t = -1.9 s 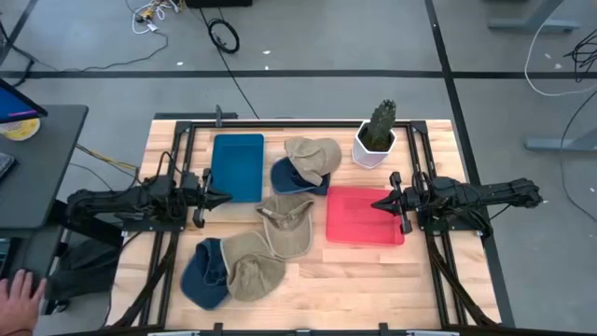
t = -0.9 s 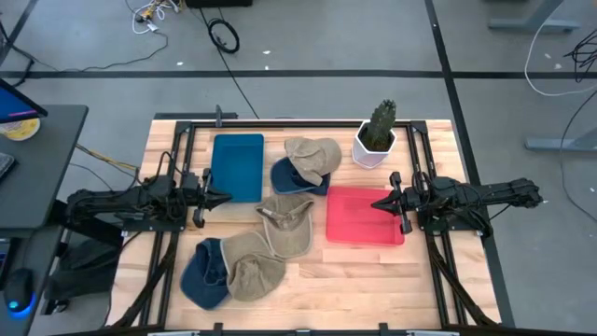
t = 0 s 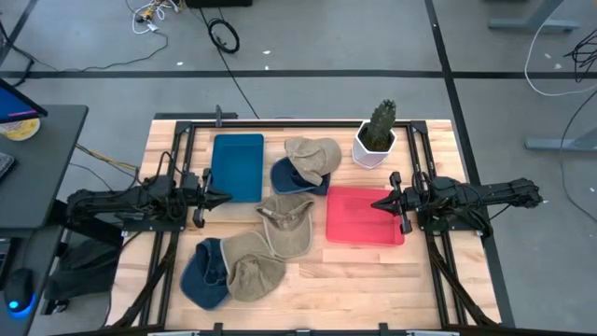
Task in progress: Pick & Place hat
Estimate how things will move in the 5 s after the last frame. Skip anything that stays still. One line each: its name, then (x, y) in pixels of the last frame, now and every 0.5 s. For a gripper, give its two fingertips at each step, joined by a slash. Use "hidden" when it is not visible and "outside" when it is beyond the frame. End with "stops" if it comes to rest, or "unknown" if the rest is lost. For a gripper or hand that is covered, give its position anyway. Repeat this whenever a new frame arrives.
robot's left gripper: (233, 197)/(233, 198) (233, 197)/(233, 197) (233, 196)/(233, 196) (232, 195)/(232, 195) (231, 184)/(231, 184) (221, 172)/(221, 172) (216, 145)/(216, 145) (221, 125)/(221, 125) (232, 136)/(233, 139) (233, 144)/(236, 151) (233, 147)/(236, 156)
robot's right gripper: (371, 206)/(371, 206) (371, 206)/(371, 206) (371, 206)/(371, 206) (372, 204)/(372, 203) (374, 200)/(374, 199) (380, 178)/(380, 178) (372, 155)/(372, 154) (366, 136)/(366, 136) (337, 143)/(340, 134) (310, 162)/(318, 144) (304, 161)/(313, 144)

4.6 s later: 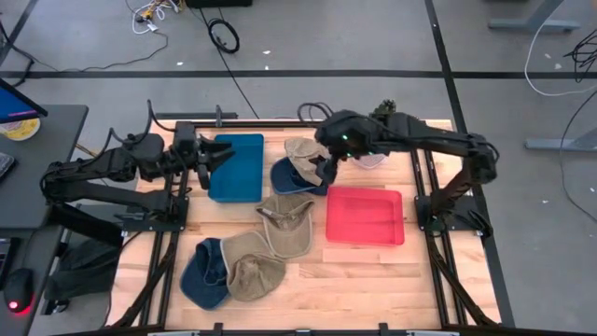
beige cap: (313, 159) (313, 159) (313, 159) (314, 159) (314, 158) (312, 149) (310, 137) (314, 128) (302, 135) (296, 140) (294, 143)
robot's left gripper: (233, 145)/(236, 152) (233, 147)/(236, 156) (234, 151)/(237, 160) (234, 151)/(237, 160) (234, 151)/(237, 160) (234, 152)/(237, 161) (233, 150)/(236, 159) (231, 133)/(235, 142) (254, 134)/(257, 145) (273, 128)/(279, 147) (282, 124)/(289, 144)
robot's right gripper: (310, 160)/(318, 143) (302, 162)/(311, 146) (294, 169)/(304, 155) (292, 169)/(302, 157) (299, 164)/(308, 154) (310, 149)/(310, 148) (325, 118)/(325, 118) (330, 110)/(330, 110) (306, 123)/(306, 123) (300, 128)/(300, 128) (297, 133)/(297, 133)

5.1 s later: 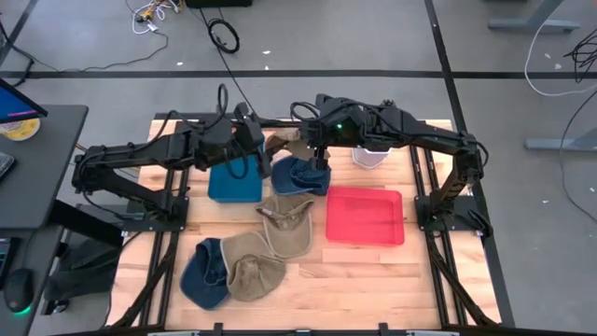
beige cap: (294, 144) (292, 145) (290, 147) (269, 141) (257, 147) (244, 152) (240, 151) (237, 146) (240, 147) stops
robot's left gripper: (281, 122)/(288, 142) (282, 127)/(286, 139) (279, 132)/(279, 132) (255, 127)/(255, 127) (239, 136)/(239, 136) (233, 139)/(233, 139) (231, 137)/(231, 137) (229, 132)/(229, 133) (233, 134)/(234, 134) (233, 137)/(233, 137) (232, 139)/(232, 139)
robot's right gripper: (296, 134)/(296, 134) (295, 134)/(295, 134) (295, 138)/(295, 133) (300, 137)/(304, 119) stops

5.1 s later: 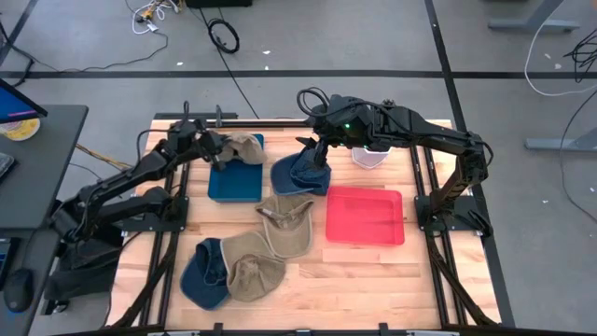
robot's left gripper: (232, 138)/(232, 138) (229, 139)/(231, 144) (222, 130)/(231, 144) (218, 143)/(227, 157) (222, 144)/(231, 154) (220, 127)/(228, 137) (229, 156)/(234, 169) (234, 178)/(237, 188) (238, 200)/(243, 210) (227, 222)/(241, 227) (222, 233)/(239, 236)
robot's right gripper: (298, 139)/(305, 123) (298, 139)/(305, 123) (298, 139)/(305, 123) (298, 139)/(304, 123) (298, 139)/(305, 124) (305, 141)/(313, 126) (309, 163)/(315, 150) (313, 186)/(318, 173) (308, 180)/(312, 166) (313, 176)/(317, 161) (318, 177)/(322, 163)

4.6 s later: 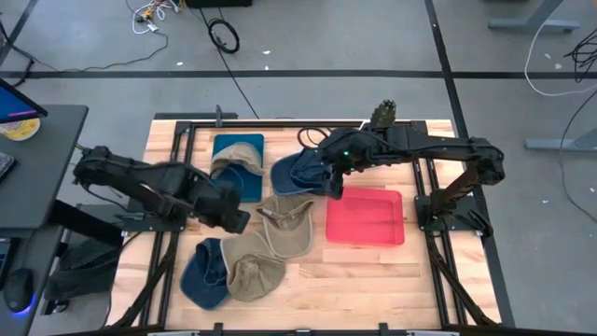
beige cap: (252, 267) (252, 267) (252, 267) (252, 267) (247, 267) (243, 261) (249, 229) (260, 175) (258, 137) (257, 118) (258, 110)
robot's left gripper: (225, 226)/(240, 231) (220, 238)/(238, 240) (217, 251)/(235, 252) (217, 257)/(234, 259) (220, 255)/(230, 256) (225, 251)/(226, 251) (232, 208)/(233, 208) (239, 175)/(240, 176) (225, 135)/(226, 135) (227, 128)/(227, 128) (229, 121)/(229, 120)
robot's right gripper: (315, 176)/(319, 161) (318, 178)/(322, 164) (315, 185)/(318, 169) (313, 185)/(316, 169) (312, 184)/(314, 169) (310, 184)/(313, 168) (312, 184)/(314, 169) (318, 178)/(322, 164) (328, 164)/(330, 148) (320, 143)/(323, 126) (299, 139)/(305, 128)

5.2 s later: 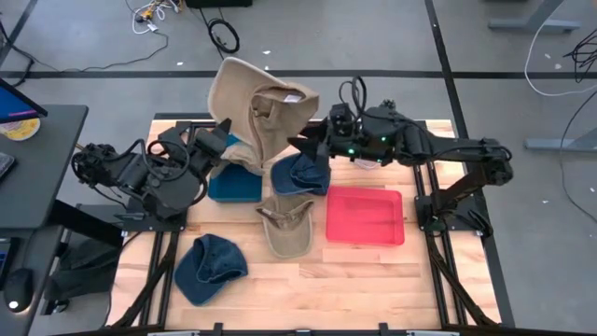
beige cap: (258, 108) (259, 108) (280, 125) (300, 143) (314, 162) (310, 177) (308, 182) (308, 185) (308, 181) (304, 158) (262, 141)
robot's left gripper: (229, 120)/(229, 120) (229, 120)/(229, 119) (225, 119)/(233, 120) (240, 124)/(255, 140) (284, 134)/(286, 149) (306, 148)/(304, 164) (315, 154)/(311, 169) (317, 161)/(311, 174) (315, 162)/(315, 163) (300, 133)/(300, 133) (242, 116)/(242, 116)
robot's right gripper: (288, 137)/(294, 128) (291, 129)/(293, 126) (307, 115)/(307, 115) (324, 134)/(324, 133) (325, 160)/(325, 160) (322, 172)/(322, 171) (320, 176)/(320, 176) (317, 180)/(317, 180) (316, 181)/(316, 181) (323, 183)/(323, 170) (326, 181)/(327, 167)

